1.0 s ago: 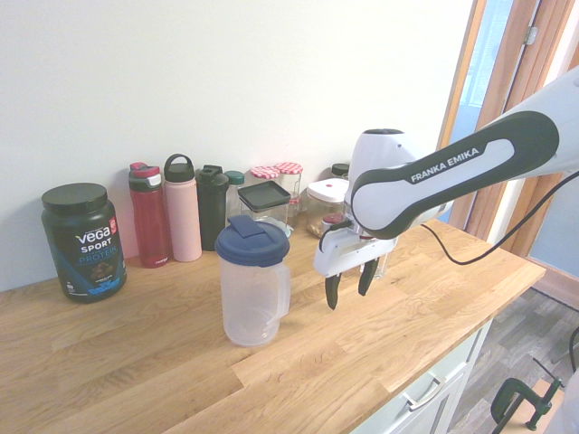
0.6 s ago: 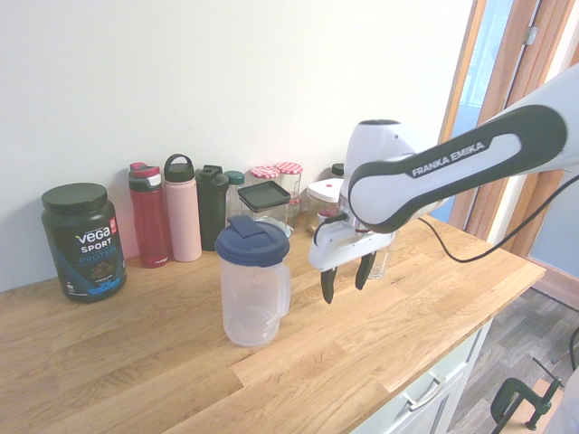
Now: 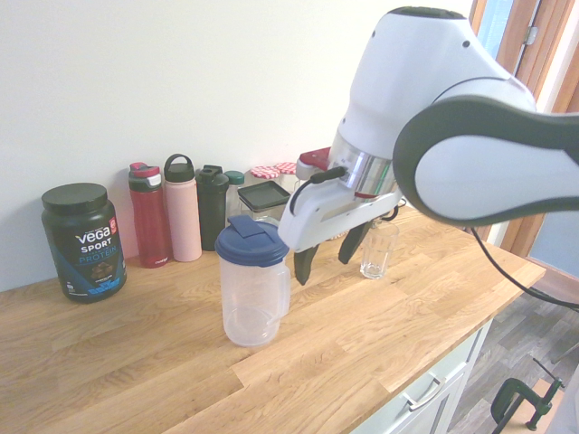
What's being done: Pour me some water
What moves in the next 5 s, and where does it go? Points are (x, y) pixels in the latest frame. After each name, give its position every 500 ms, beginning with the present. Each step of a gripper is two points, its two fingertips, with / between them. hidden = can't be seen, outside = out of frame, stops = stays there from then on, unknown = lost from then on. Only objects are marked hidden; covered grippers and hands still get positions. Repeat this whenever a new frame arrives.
clear pitcher with blue lid: (253, 282) (253, 282) (253, 282) (253, 282) (252, 284) (303, 258) (395, 232) (467, 229) (488, 216) (448, 213) (438, 214)
robot gripper: (302, 285)/(344, 263) (262, 301)/(303, 283) (262, 304)/(296, 290) (265, 302)/(287, 289) (269, 298)/(283, 289) (326, 266)/(337, 260) (424, 235)/(432, 232) (498, 227)/(504, 226) (520, 212)/(524, 210) (475, 201)/(478, 199) (463, 200)/(465, 197)

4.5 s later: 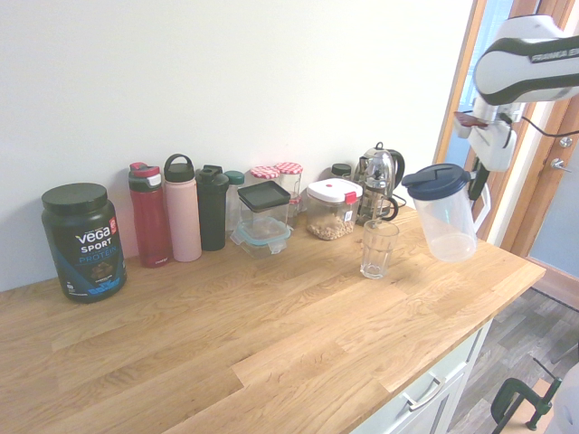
clear pitcher with blue lid: (445, 212) (438, 214) (431, 215) (431, 213) (444, 215) (449, 222) (387, 235) (325, 248) (276, 260) (264, 268) (252, 275)
robot gripper: (472, 201)/(475, 198) (462, 200)/(464, 197) (453, 199)/(455, 195) (453, 199)/(455, 196) (471, 203)/(474, 201) (480, 217)/(484, 214) (413, 238)/(420, 233) (346, 259)/(356, 253) (293, 276)/(306, 269) (279, 283)/(292, 276) (264, 290)/(278, 282)

